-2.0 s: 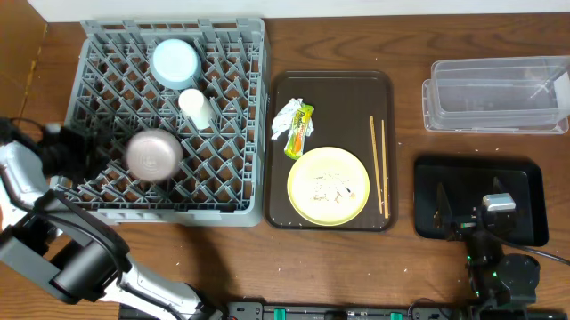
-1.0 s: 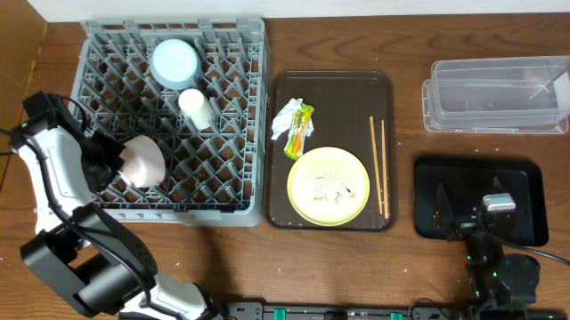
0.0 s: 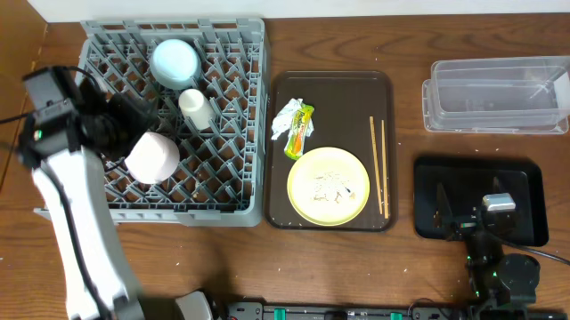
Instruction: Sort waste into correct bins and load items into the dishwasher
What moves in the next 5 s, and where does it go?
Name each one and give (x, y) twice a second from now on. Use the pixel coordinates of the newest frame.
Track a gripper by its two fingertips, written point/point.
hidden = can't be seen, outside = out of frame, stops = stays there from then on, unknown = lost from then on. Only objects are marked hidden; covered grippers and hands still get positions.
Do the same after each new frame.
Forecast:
left gripper: (157, 114)/(142, 142) (312, 108)/(310, 144) (341, 101)/(336, 123) (368, 120)/(345, 127) (375, 125)/(354, 129) (380, 129)/(359, 132) (385, 133)/(364, 134) (388, 137)/(368, 137) (387, 141)/(368, 141) (385, 146)/(368, 146) (376, 146)/(372, 146)

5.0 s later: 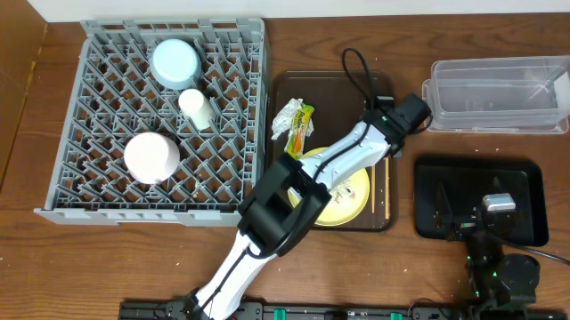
wooden chopstick: (374, 164) (363, 132) (256, 91) (244, 99) (231, 106) (226, 118) (232, 134) (234, 140) stops
left gripper: (376, 146)/(372, 146) (363, 110)/(359, 110) (253, 68)/(248, 68) (245, 75)/(239, 76) (236, 83)/(230, 83) (264, 97)/(253, 97) (344, 121)/(322, 120) (390, 147)/(365, 146) (398, 159)/(377, 158) (397, 159)/(379, 158) (390, 158)/(382, 158)

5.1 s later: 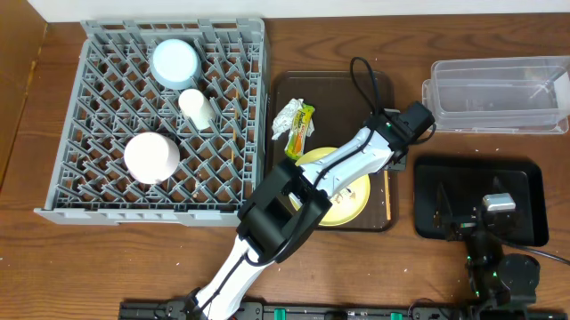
wooden chopstick: (386, 171) (380, 169) (366, 145) hidden (217, 89) (224, 107) stops
left gripper: (388, 158)/(382, 158) (384, 156)/(379, 156) (355, 126)/(350, 126) (285, 86)/(279, 86) (221, 78)/(216, 78) (213, 86)/(204, 81) (148, 89)/(130, 61) (150, 101)/(131, 73) (151, 110)/(132, 82) stops
right gripper: (440, 184)/(496, 178) (440, 184)/(496, 178) (440, 184)/(496, 178) (440, 184)/(496, 178) (440, 184)/(496, 178) (440, 184)/(496, 178) (440, 179)/(495, 170) (442, 157)/(492, 131) (414, 138)/(456, 112) (292, 134)/(317, 153) (285, 138)/(310, 139)

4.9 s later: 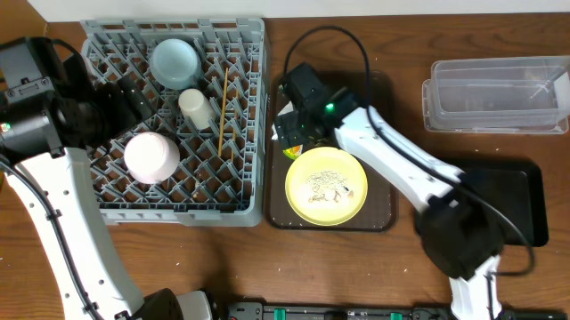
green and orange snack wrapper: (299, 131) (299, 132) (314, 126) (390, 89) (490, 81) (500, 94) (501, 94) stops
crumpled white napkin: (291, 119) (291, 119) (293, 119) (295, 119) (295, 119) (295, 119) (295, 119) (295, 119) hidden (499, 92) (491, 100)
right gripper: (283, 139)/(312, 139) (290, 137)/(305, 138) (309, 129)/(316, 130) (385, 90)/(391, 93) (479, 74)/(491, 86) (456, 66)/(488, 107) (351, 102)/(369, 116) (306, 113)/(314, 112) (385, 91)/(394, 96) (475, 87)/(488, 100) (385, 121)/(400, 139)

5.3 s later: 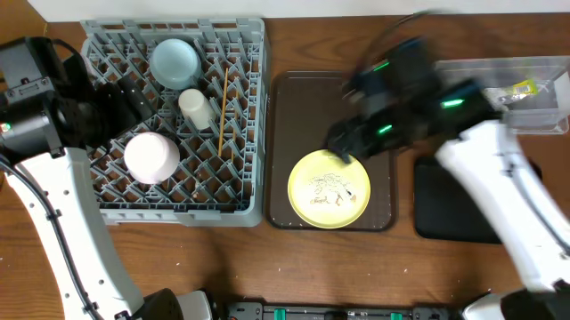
yellow plate: (329, 188) (329, 188) (329, 188) (333, 185) (349, 172) (349, 171) (346, 174) (350, 174) (366, 170) (397, 166) (449, 162)
rice and food scraps: (330, 189) hidden (330, 189) (334, 186) (350, 173) (351, 172) (348, 174) (351, 174) (367, 172) (398, 168) (450, 166)
right gripper: (331, 142)/(347, 162) (284, 219)/(296, 201) (291, 220)/(302, 205) (299, 211)/(307, 202) (313, 194)/(318, 188) (312, 192)/(318, 186) (310, 195)/(315, 190) (313, 193)/(318, 188) (325, 182)/(330, 177) (350, 163)/(356, 159) (415, 144)/(421, 140)

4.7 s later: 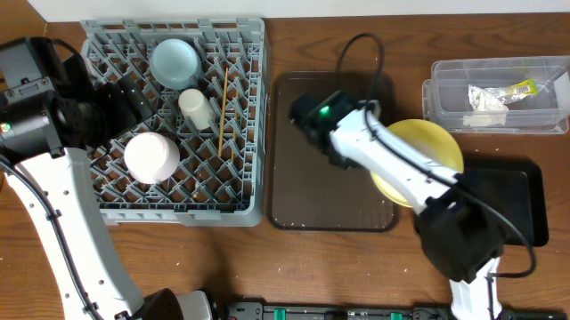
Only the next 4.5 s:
yellow plate: (415, 164) (472, 162) (487, 161) (475, 167) (473, 172) (472, 171) (473, 170) (468, 163) stops
rice and food scraps: (417, 165) (473, 167) (491, 175) (486, 188) (484, 198) stops
right gripper: (367, 154)/(372, 149) (447, 137)/(453, 133) (472, 128)/(478, 126) (464, 129)/(470, 128) (465, 130)/(471, 131) (466, 129)/(472, 131) (470, 128)/(475, 131) (471, 121)/(476, 125) stops

